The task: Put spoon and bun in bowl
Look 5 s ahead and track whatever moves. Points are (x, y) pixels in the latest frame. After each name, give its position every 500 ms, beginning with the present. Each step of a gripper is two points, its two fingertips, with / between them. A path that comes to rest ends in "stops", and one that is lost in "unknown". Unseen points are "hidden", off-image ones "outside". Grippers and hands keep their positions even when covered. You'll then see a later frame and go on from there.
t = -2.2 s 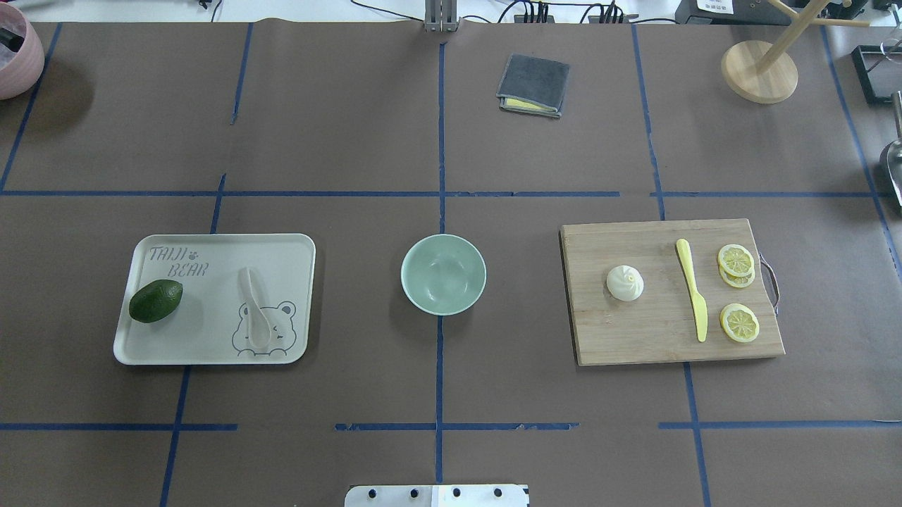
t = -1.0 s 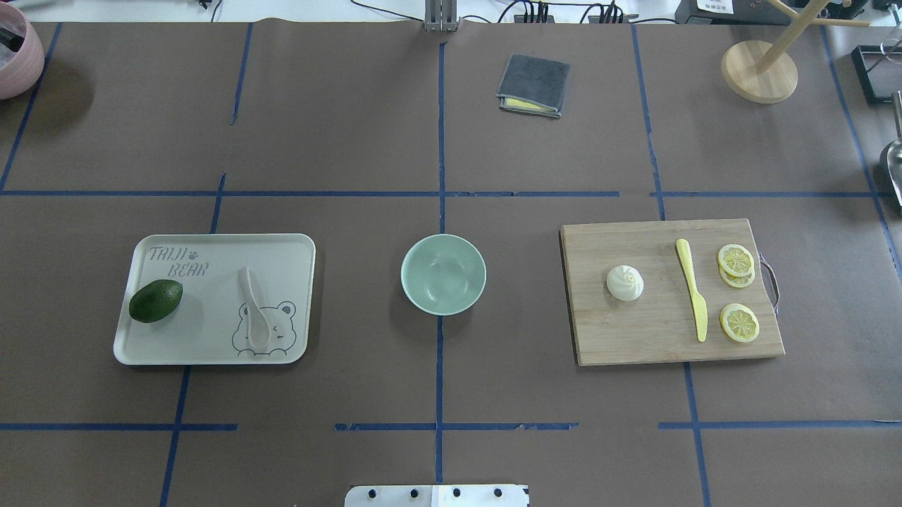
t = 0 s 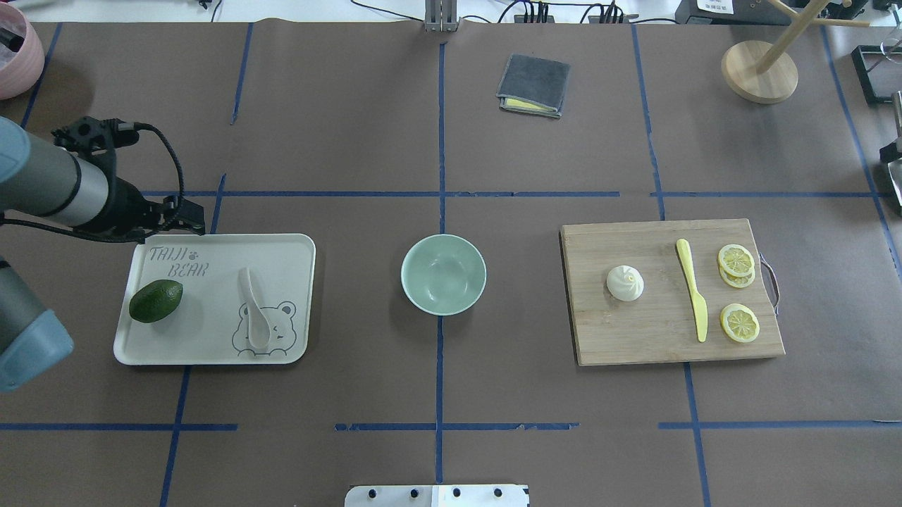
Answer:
white soup spoon: (255, 313) (255, 313) (255, 313) (255, 313) (254, 312) (249, 307) (243, 302) (271, 262) (317, 239) (344, 229) (373, 218)
robot's left gripper: (145, 236)/(200, 229) (205, 269)/(258, 260) (216, 281)/(265, 273) (225, 288)/(267, 281) (231, 294)/(267, 288) (243, 294)/(252, 292) (237, 282)/(247, 280) (259, 232)/(269, 229) (306, 210)/(315, 205) (327, 201)/(336, 197) (355, 193)/(363, 187)
robot's right gripper: (884, 158)/outside (846, 160)/(896, 170) (804, 159)/(855, 170) (776, 160)/(828, 171) (752, 161)/(805, 172) (730, 163)/(783, 174) (700, 175)/(753, 184) (639, 201)/(691, 210) (601, 248)/(653, 253) (597, 271)/(649, 274) (603, 277)/(644, 279)

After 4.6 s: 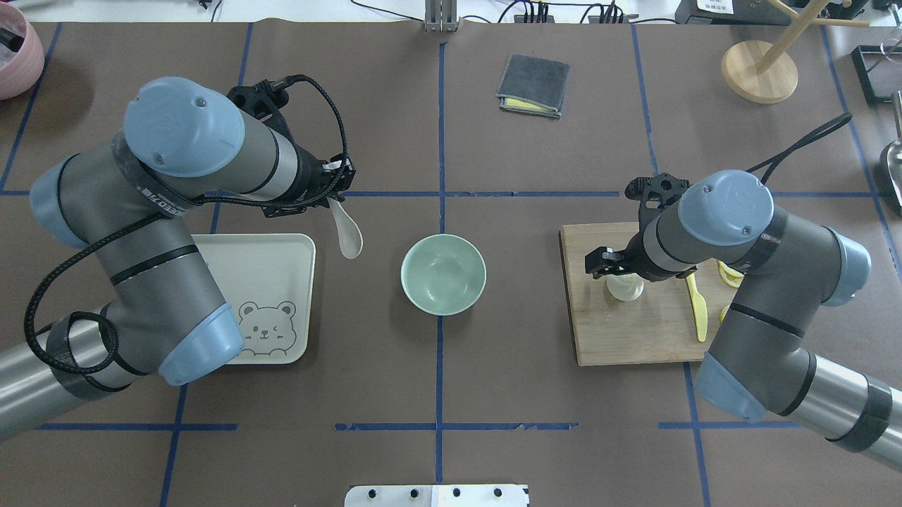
white soup spoon: (345, 228) (376, 217) (406, 238) (429, 257) (433, 259) stops
white steamed bun: (624, 283) (624, 283) (625, 274) (623, 264) (612, 253) (602, 243) (541, 256) (478, 273) (451, 281) (458, 282) (465, 283)
robot's left gripper: (329, 201)/(338, 196) (358, 192)/(366, 186) (385, 205)/(393, 199) (416, 242)/(424, 237) (429, 249)/(438, 244) (394, 224)/(430, 205) (305, 192)/(359, 176) (221, 168)/(280, 161) (134, 132)/(197, 134) (33, 105)/(101, 116) outside/(1, 114)
robot's right gripper: (597, 272)/(649, 275) (605, 277)/(642, 279) (617, 277)/(627, 278) (618, 253)/(625, 254) (611, 238)/(618, 239) (601, 235)/(608, 236) (539, 245)/(546, 247) (468, 262)/(475, 264) (435, 267)/(463, 273) (418, 262)/(473, 273) (436, 250)/(490, 261)

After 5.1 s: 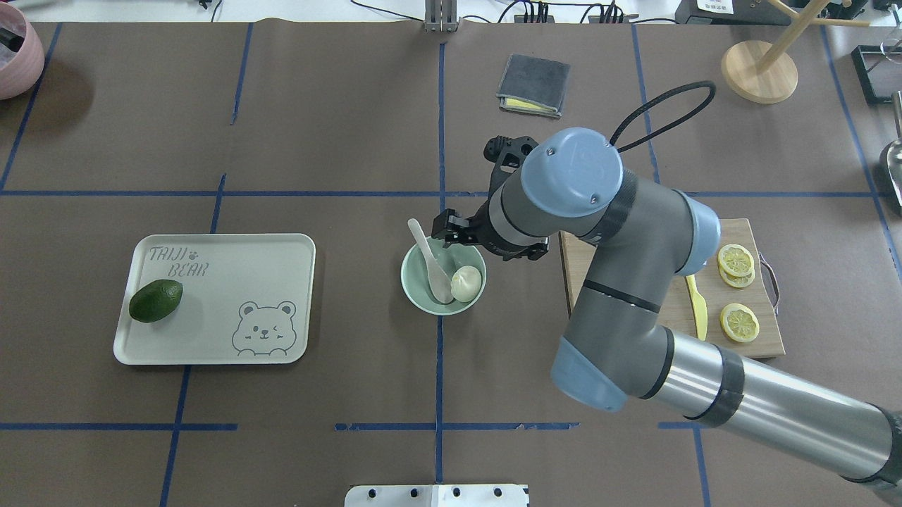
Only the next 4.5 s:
robot's right gripper: (450, 241)/(505, 253) (565, 197)/(622, 203) (728, 159)/(784, 157) (868, 161)/outside outside outside outside stops

